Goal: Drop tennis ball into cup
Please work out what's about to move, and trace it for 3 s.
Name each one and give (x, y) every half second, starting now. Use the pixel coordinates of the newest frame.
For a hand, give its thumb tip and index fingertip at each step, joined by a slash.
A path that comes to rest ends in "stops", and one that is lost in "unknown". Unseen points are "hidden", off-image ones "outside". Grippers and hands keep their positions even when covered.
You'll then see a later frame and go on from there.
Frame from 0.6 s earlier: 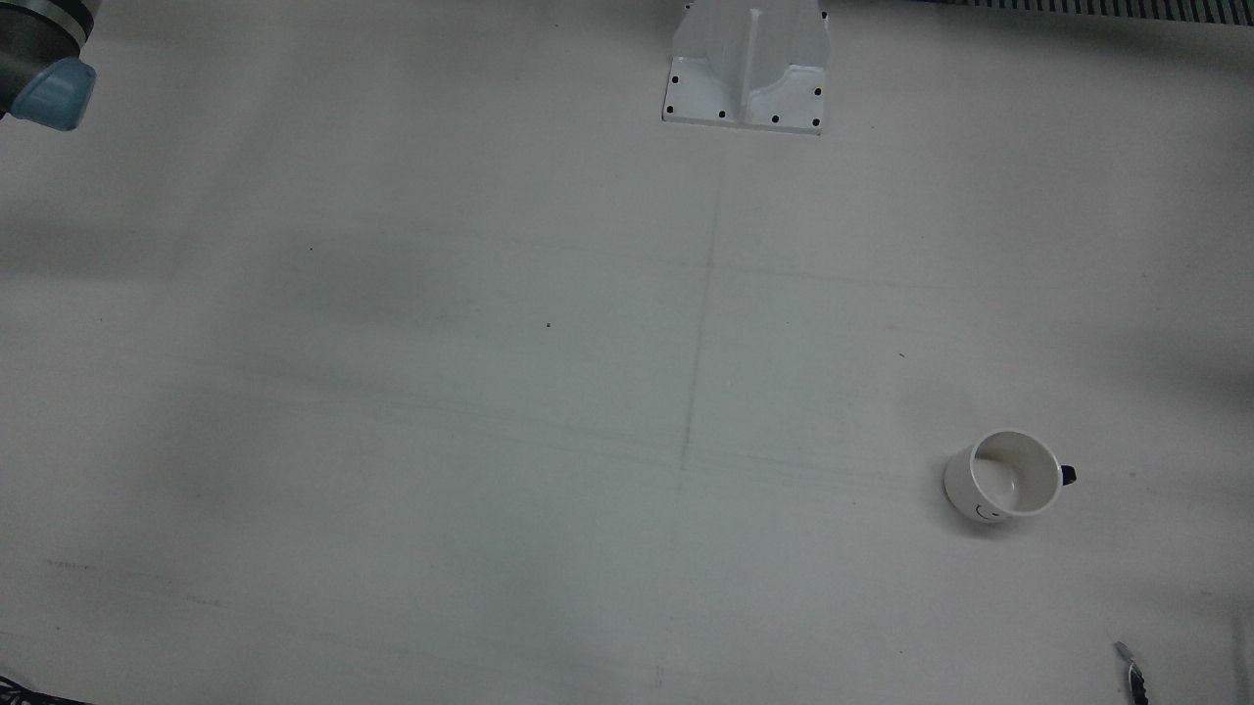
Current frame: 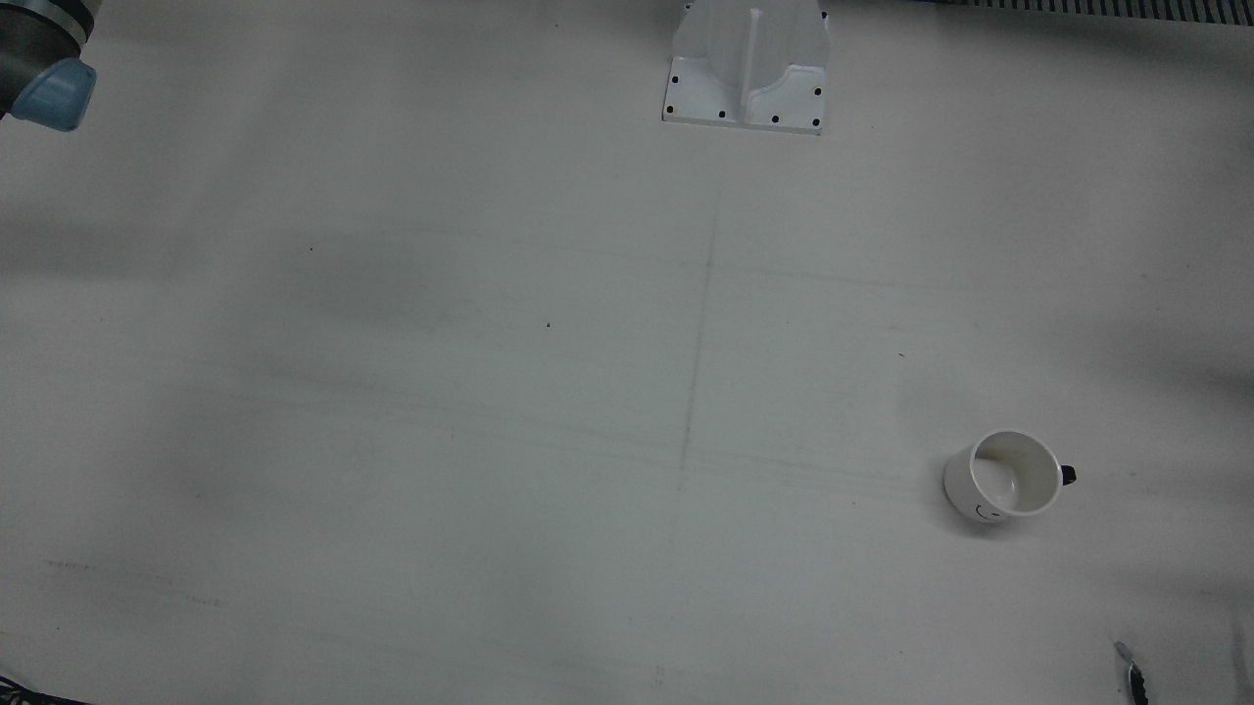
yellow tennis ball: hidden hidden (1218, 455) (1173, 444) (1128, 434) (1075, 452) (1020, 473)
five-fingered robot hand: outside outside (1193, 406)/(1142, 506) (1150, 397)/(1110, 539) (1107, 388)/(1078, 571) (1096, 390)/(1077, 570) (1089, 393)/(1077, 567)

